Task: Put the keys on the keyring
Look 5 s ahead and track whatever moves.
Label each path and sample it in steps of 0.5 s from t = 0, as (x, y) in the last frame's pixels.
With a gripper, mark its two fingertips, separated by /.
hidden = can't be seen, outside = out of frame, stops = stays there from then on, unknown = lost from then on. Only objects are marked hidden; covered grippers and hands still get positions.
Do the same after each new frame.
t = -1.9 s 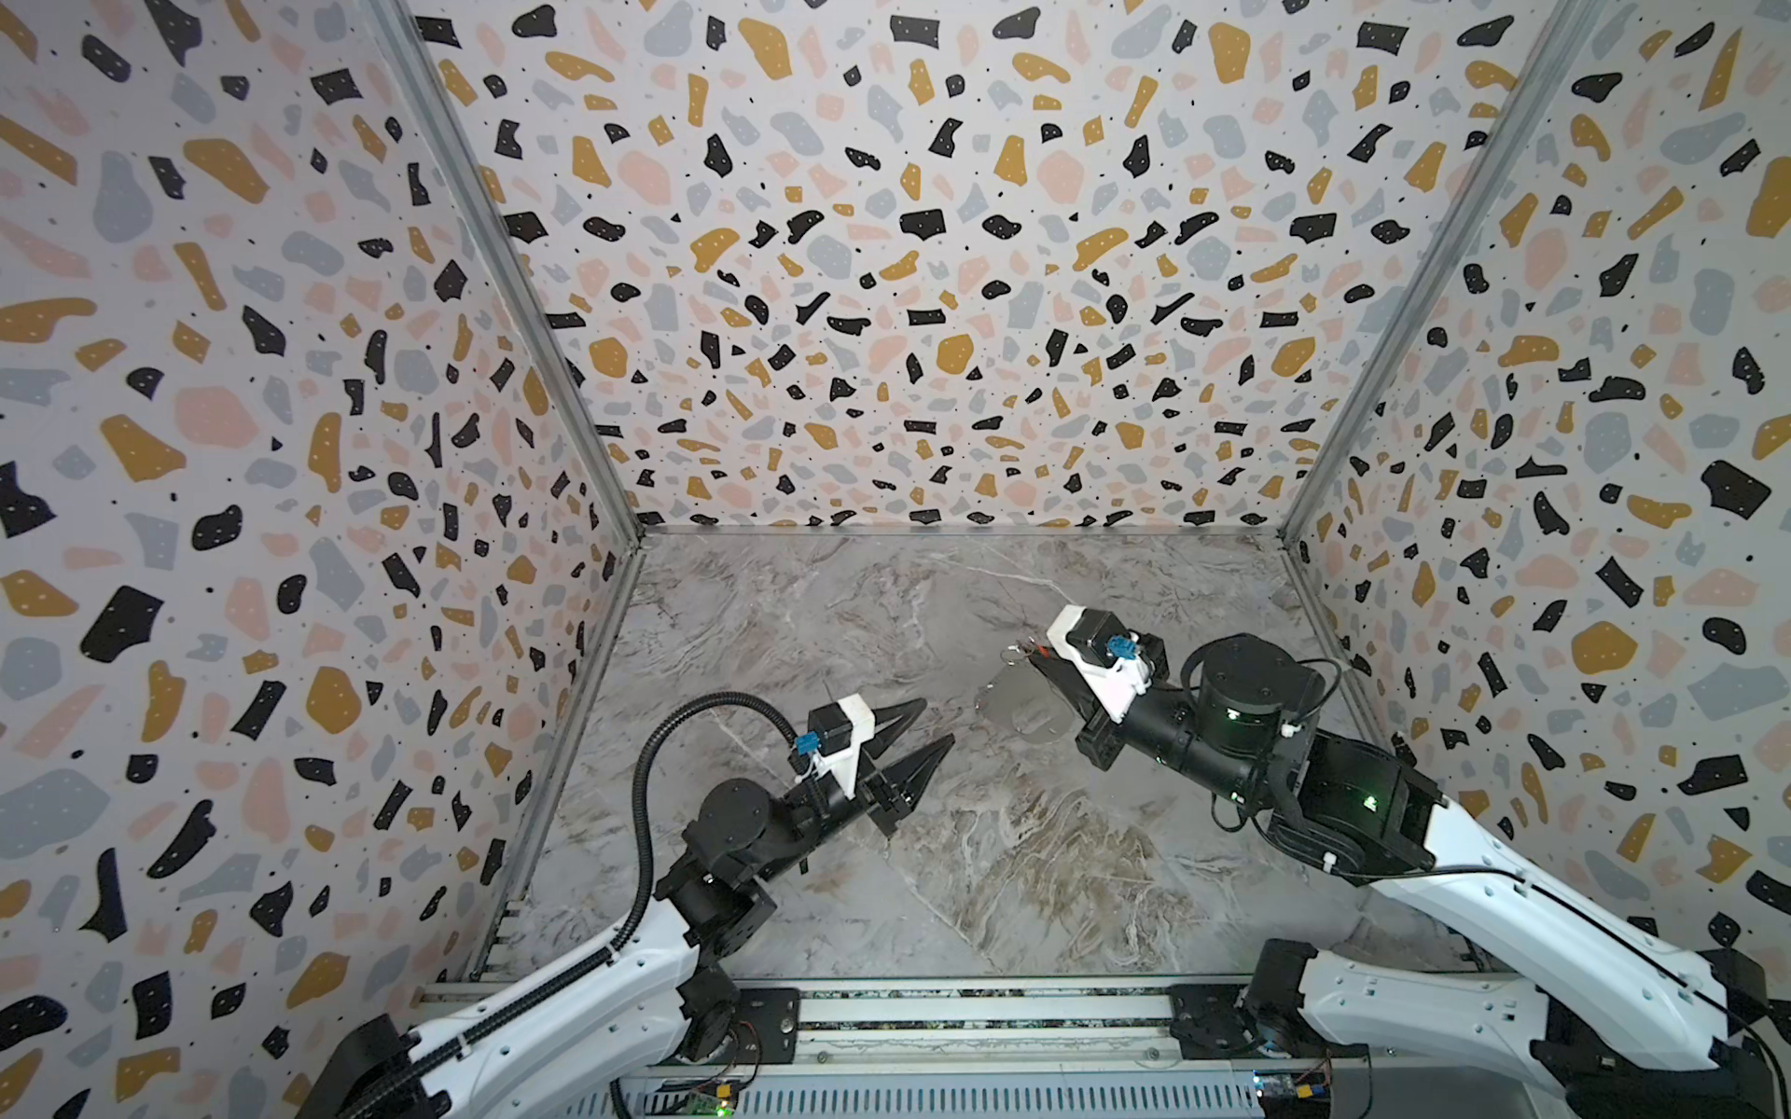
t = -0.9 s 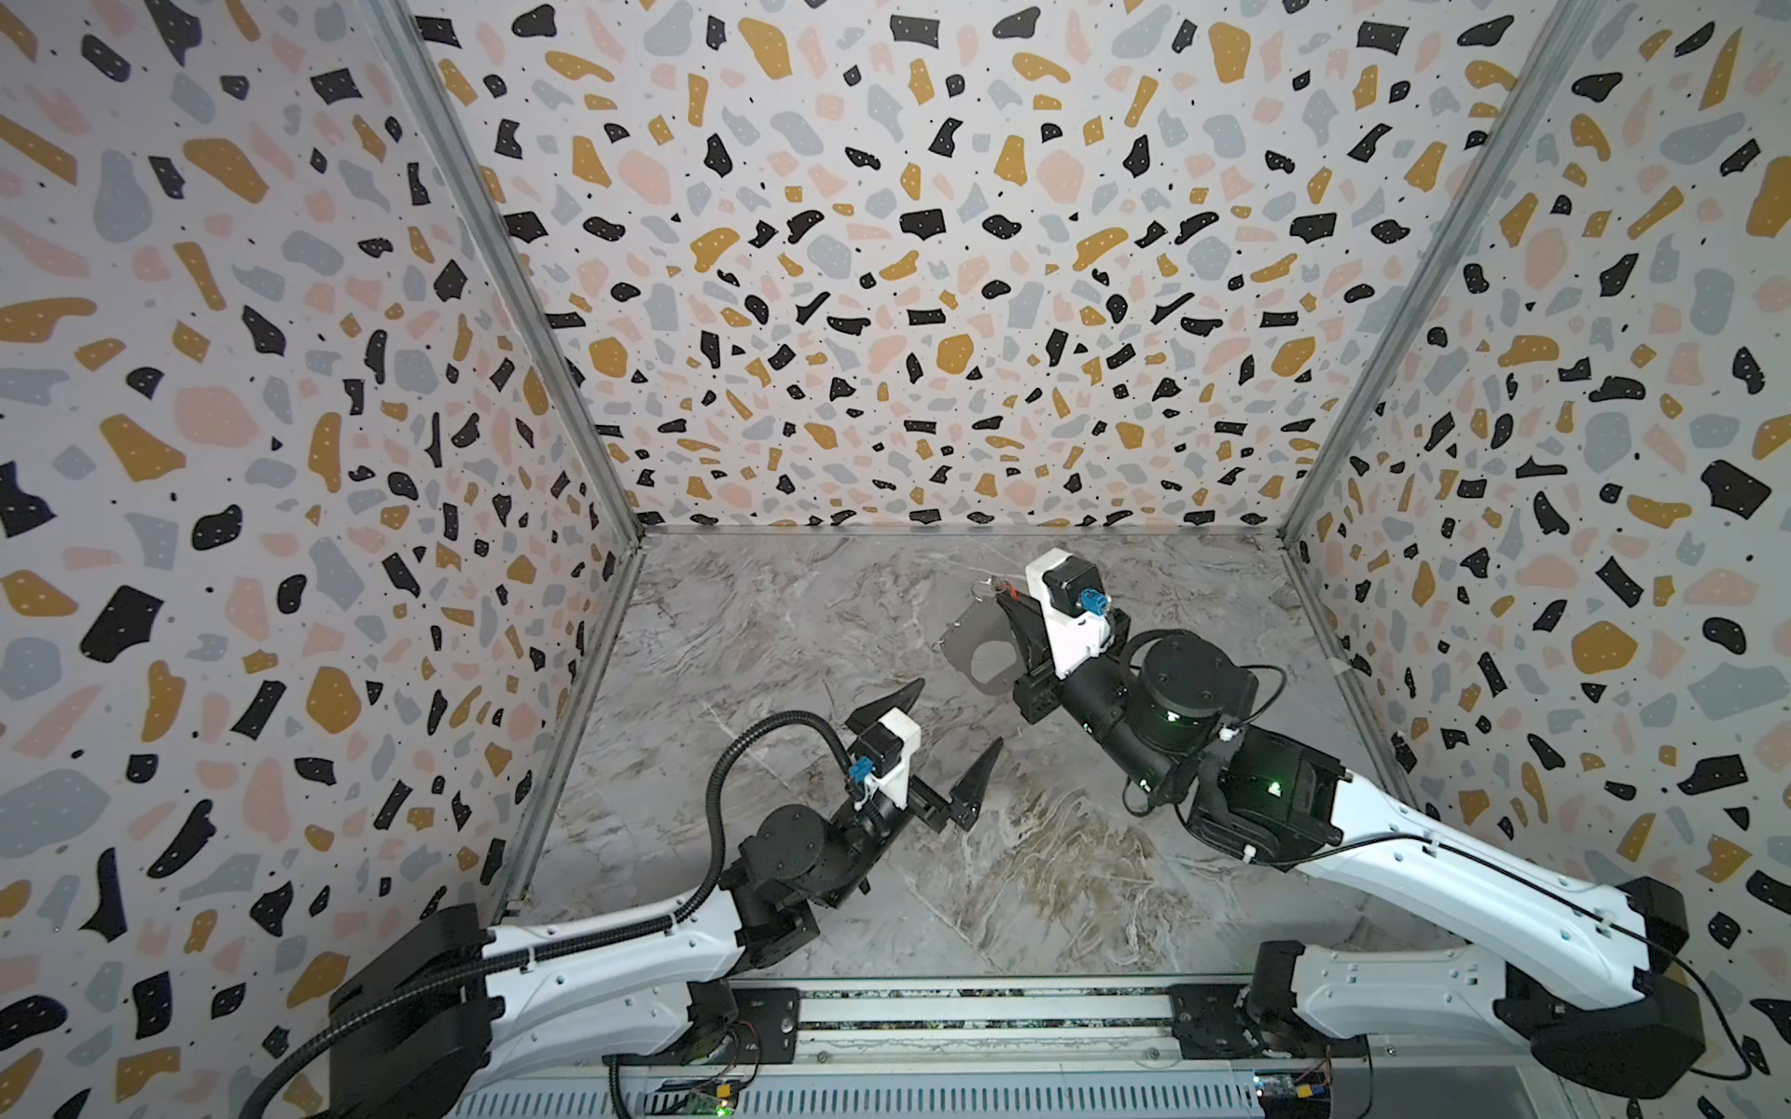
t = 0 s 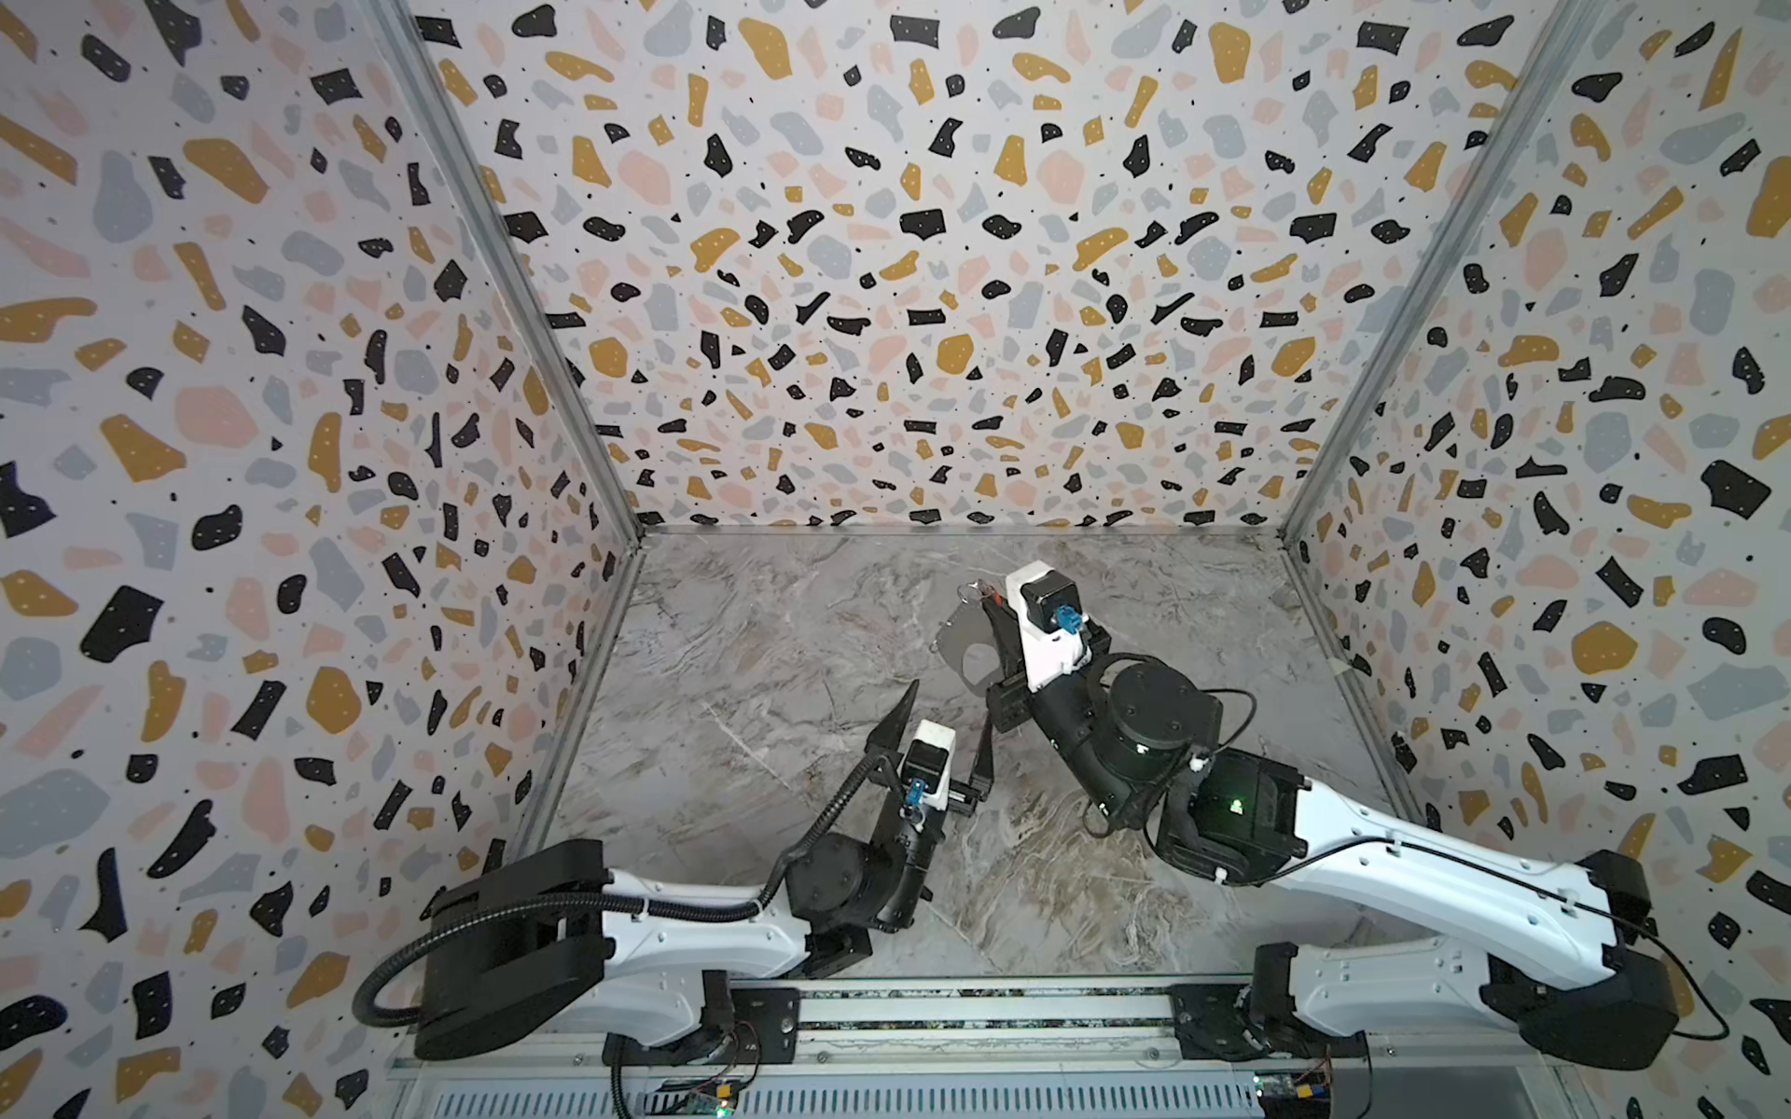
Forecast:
grey metal keyring plate: (971, 643) (970, 646) (972, 649) (972, 652) (966, 651) (966, 649) hidden (988, 713) (983, 710) (1018, 718) (1072, 748)
robot's left gripper: (923, 685)/(990, 710) (934, 684)/(1000, 711) (959, 682)/(1006, 700) (957, 684)/(995, 697) (948, 677)/(973, 685) (942, 671)/(945, 672) (989, 637)/(990, 638) (984, 682)/(984, 682) (993, 701)/(993, 701) (1012, 702)/(1013, 702) (1114, 726)/(1114, 726)
robot's right gripper: (987, 600)/(989, 599) (990, 600)/(991, 599) (988, 603)/(990, 602) (991, 609)/(993, 608) (994, 611)/(995, 611) (996, 617)/(998, 616) (1050, 608)/(1077, 598) (1116, 643)/(1150, 635) (1105, 667)/(1138, 659) (1108, 656)/(1142, 649) (1135, 655)/(1167, 650)

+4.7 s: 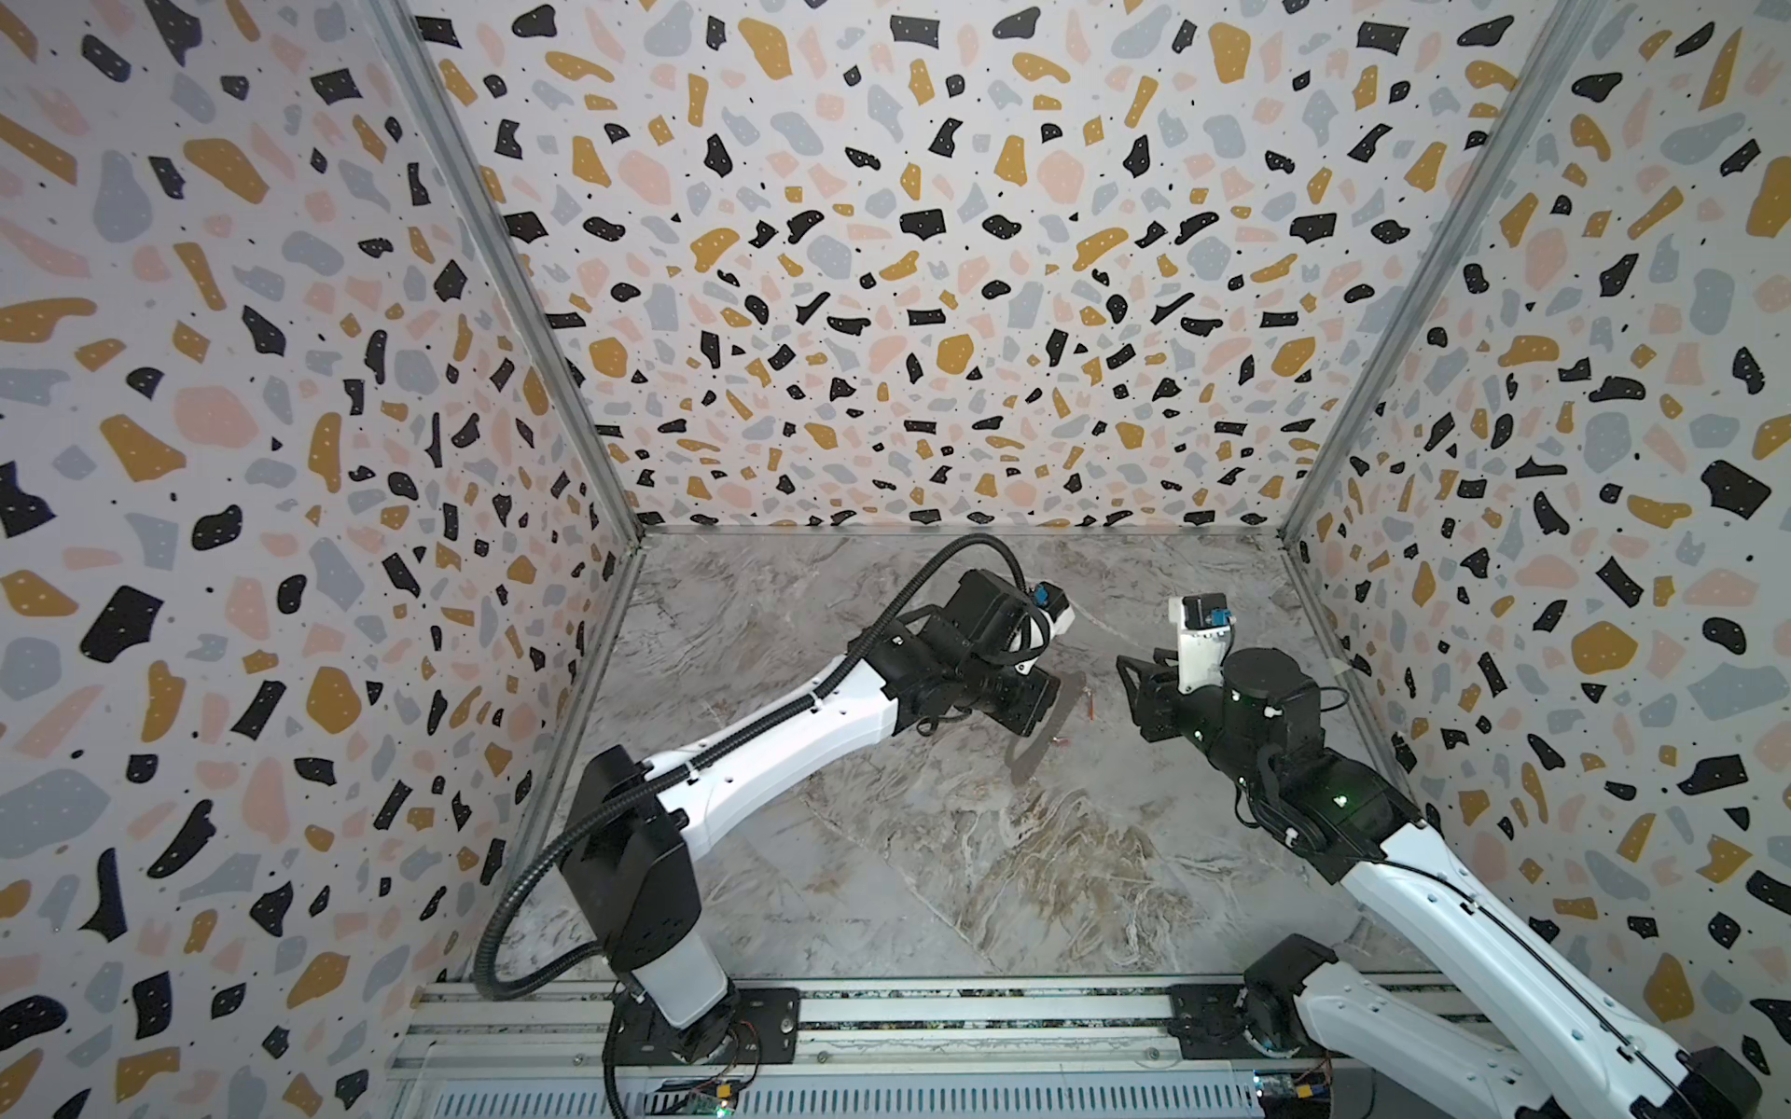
grey metal keyring plate: (1044, 725) (1091, 764) (1011, 749) (954, 741) stops
robot's left gripper: (1054, 704)/(1055, 704) (1096, 738)/(1097, 738) (1004, 723)/(1004, 723) (897, 712)/(936, 714) (835, 652)/(902, 655) (735, 640)/(811, 630) (636, 703)/(711, 673) (647, 727)/(720, 702) (666, 714)/(740, 697) stops
robot's right gripper: (1121, 660)/(1154, 654) (1134, 655)/(1165, 650) (1130, 657)/(1161, 652) (1128, 664)/(1161, 659) (1121, 669)/(1183, 664) (1145, 666)/(1216, 669) (1181, 690)/(1255, 703) (1199, 705)/(1276, 712) (1180, 708)/(1253, 707) (1170, 690)/(1239, 688) (1170, 689)/(1239, 687)

